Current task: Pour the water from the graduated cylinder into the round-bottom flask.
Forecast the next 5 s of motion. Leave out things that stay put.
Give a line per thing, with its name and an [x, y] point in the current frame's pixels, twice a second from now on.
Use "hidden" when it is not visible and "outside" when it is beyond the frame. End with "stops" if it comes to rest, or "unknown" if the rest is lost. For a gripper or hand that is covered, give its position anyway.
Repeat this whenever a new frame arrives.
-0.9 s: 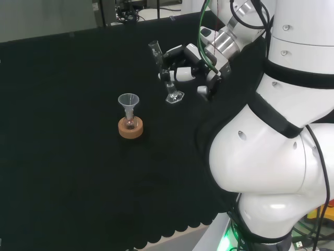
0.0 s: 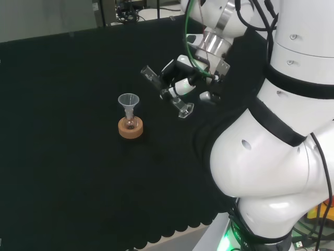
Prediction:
robot's hand: [162, 93] [159, 97] [160, 99] [157, 98] [162, 99] stops

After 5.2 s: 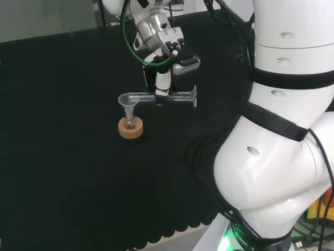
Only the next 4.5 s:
clear glass graduated cylinder: [163, 97] [162, 96] [163, 94] [163, 93] [164, 93] [165, 92] [165, 89] [163, 87] [158, 84] [158, 83]
robot's hand: [162, 101] [163, 99] [164, 97] [163, 96] [164, 96] [166, 95] [165, 93] [164, 90] [157, 87] [157, 87]

